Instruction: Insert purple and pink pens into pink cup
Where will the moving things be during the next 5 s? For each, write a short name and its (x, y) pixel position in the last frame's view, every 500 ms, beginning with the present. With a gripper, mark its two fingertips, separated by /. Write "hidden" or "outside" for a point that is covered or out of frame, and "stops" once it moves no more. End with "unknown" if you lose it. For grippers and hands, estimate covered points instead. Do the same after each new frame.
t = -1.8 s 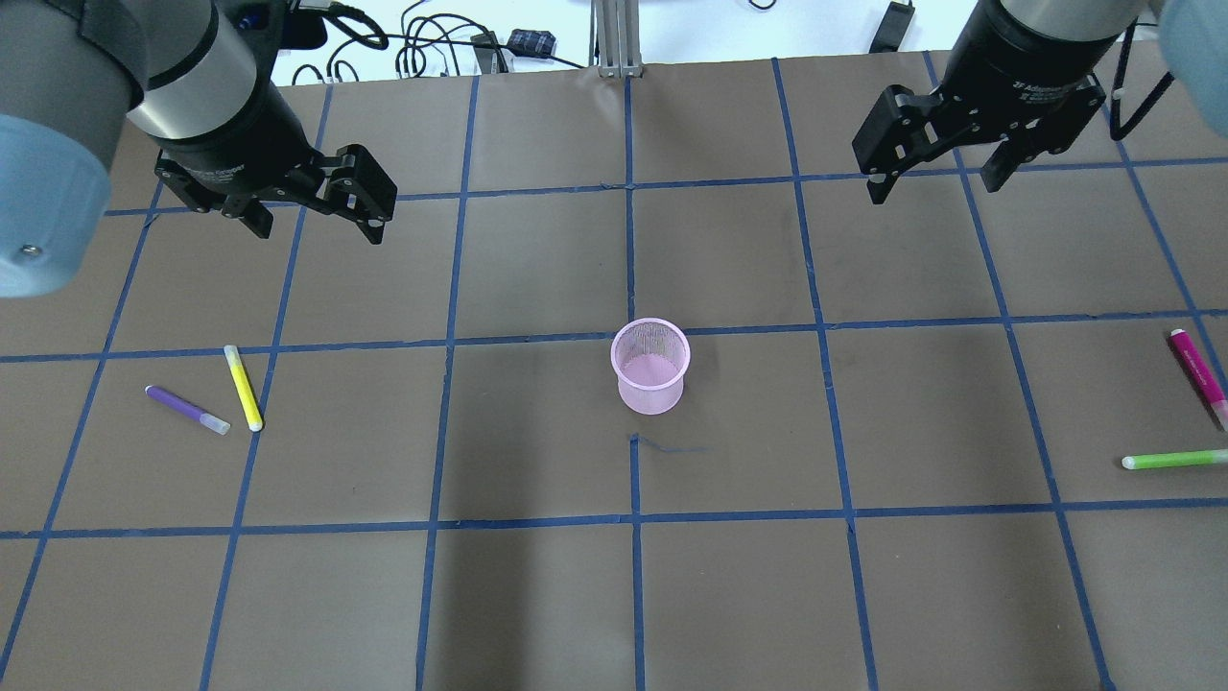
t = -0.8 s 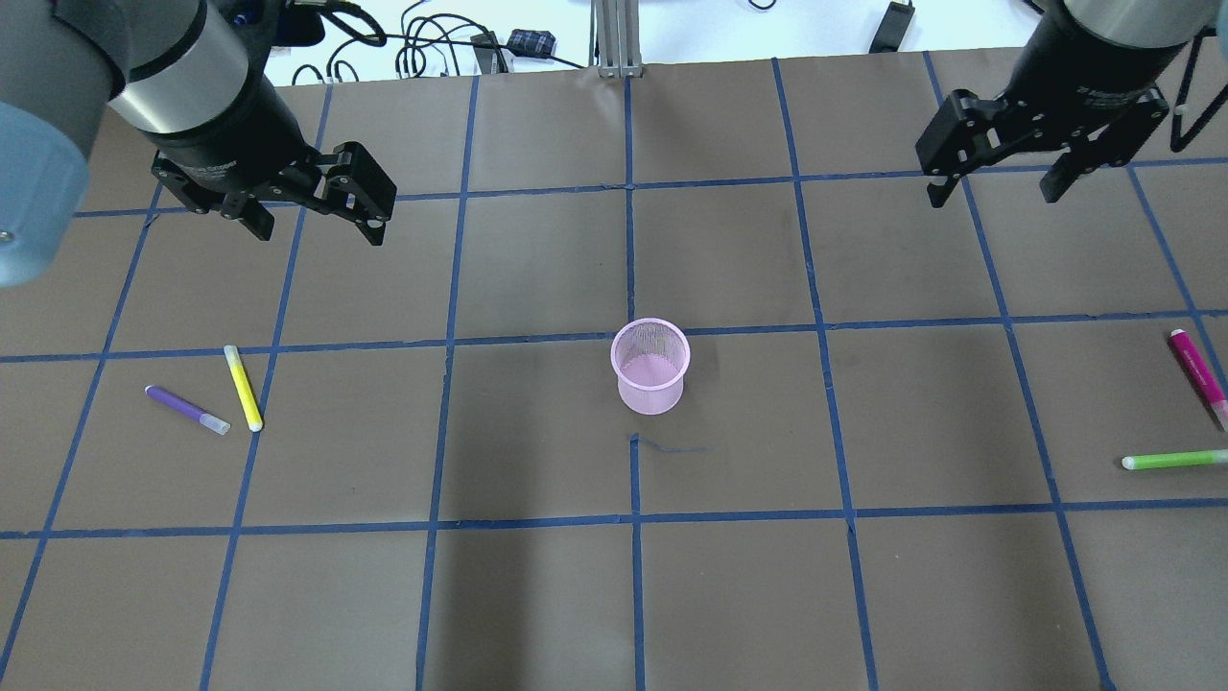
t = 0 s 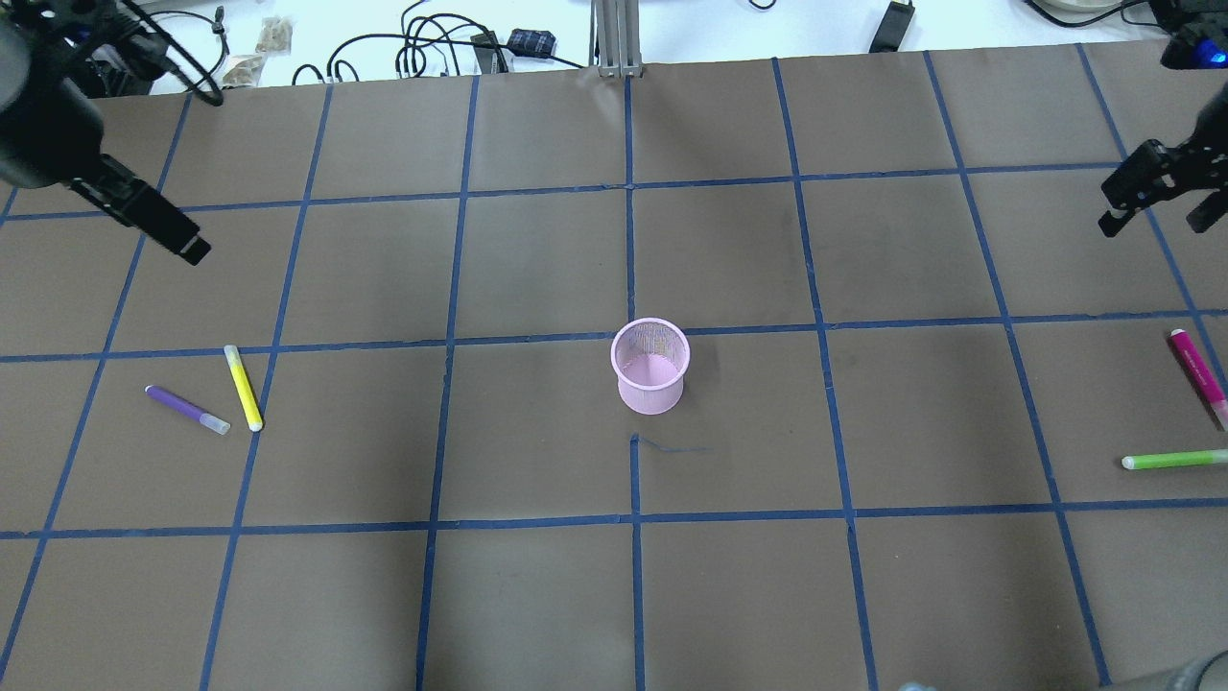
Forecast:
purple pen: (188, 409) (188, 409) (188, 409) (188, 409) (188, 409) (188, 409) (188, 409) (188, 409) (186, 411) (180, 410) (161, 397)
pink pen: (1199, 376) (1199, 376) (1199, 376) (1199, 376) (1199, 376) (1212, 368) (1132, 300) (985, 227) (774, 228) (656, 249) (639, 267)
robot's left gripper: (130, 211)/(198, 257) (65, 274)/(72, 344) (83, 326)/(54, 400) (128, 356)/(92, 422) (150, 368)/(122, 428) (155, 372)/(127, 430) (167, 380)/(139, 436) (172, 385)/(146, 435) (172, 400)/(162, 421) (166, 406)/(163, 411) (145, 397)/(141, 403)
robot's right gripper: (1108, 232)/(1190, 228) (1134, 294)/(1202, 285) (1155, 333)/(1218, 323) (1161, 351)/(1217, 343) (1170, 352)/(1204, 347) (1191, 349)/(1203, 347) (1157, 258)/(1169, 256) (965, 195)/(975, 190) (732, 188)/(744, 183) (632, 221)/(646, 216) (620, 236)/(634, 231)

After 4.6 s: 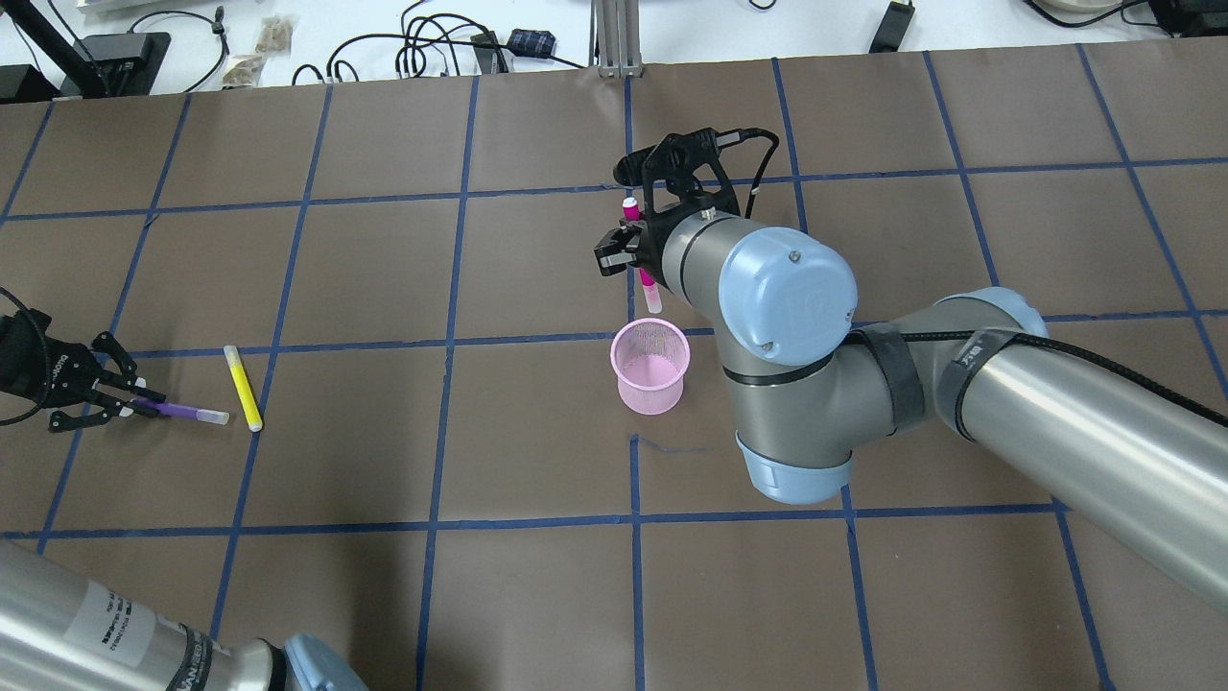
purple pen: (178, 409) (156, 393) (156, 354) (197, 317) (253, 282) (342, 260) (451, 264) (556, 302) (620, 339) (630, 361) (635, 367)
pink pen: (643, 255) (638, 271) (648, 315) (647, 339) (643, 353) stops
robot's left gripper: (163, 404)/(160, 410) (138, 391)/(135, 397) (131, 350)/(128, 356) (152, 311)/(151, 317) (226, 283)/(225, 289) (312, 261)/(312, 266) (433, 260)/(436, 265) (558, 289)/(562, 294) (608, 340)/(612, 346) (619, 364)/(622, 370) (623, 356)/(637, 380)
robot's right gripper: (625, 225)/(639, 221) (620, 239)/(633, 234) (633, 288)/(646, 284) (635, 283)/(686, 268) (767, 201)/(847, 196) (926, 187)/(1020, 184) (959, 212)/(1066, 220) (934, 193)/(1039, 204) stops

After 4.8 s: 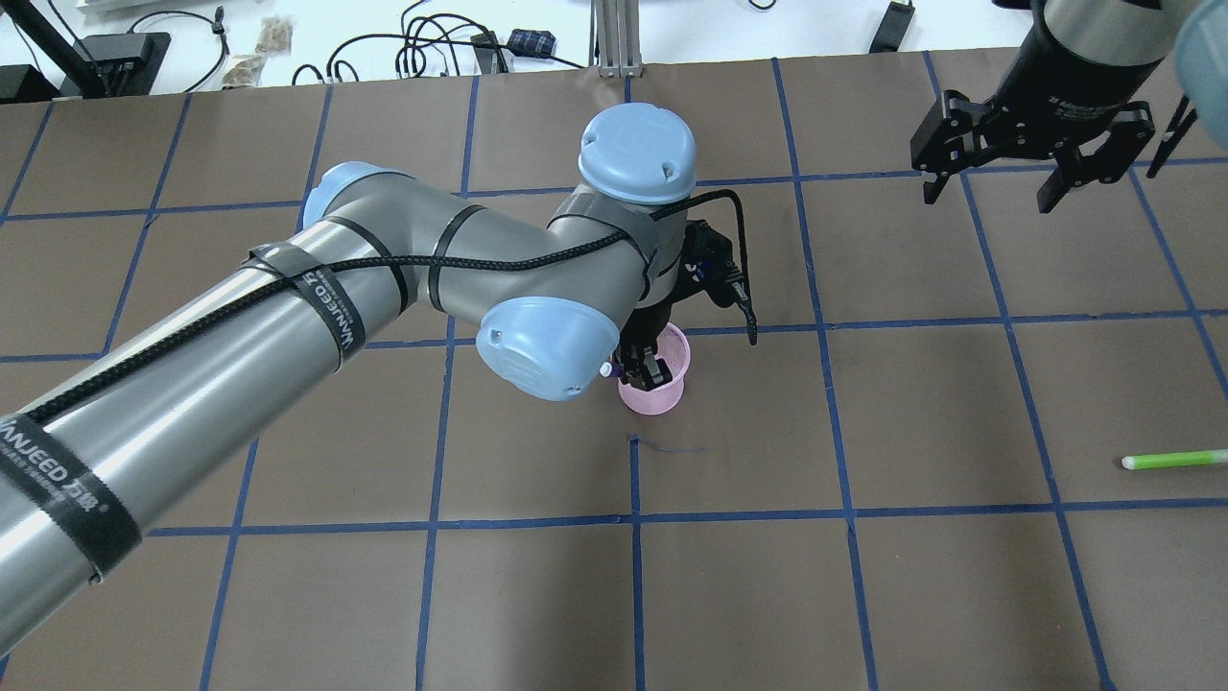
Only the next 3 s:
robot's left gripper: (625, 368)/(628, 374) (613, 328)/(642, 380) (532, 236)/(583, 301) (368, 170)/(447, 221) (250, 203)/(349, 224) (234, 230)/(337, 238) (239, 233)/(343, 235)
robot's right gripper: (931, 196)/(1036, 204) (931, 196)/(1036, 205) (930, 196)/(1035, 205) (916, 197)/(1021, 205) (873, 207)/(978, 209) (887, 217)/(998, 218) (886, 211)/(996, 212)

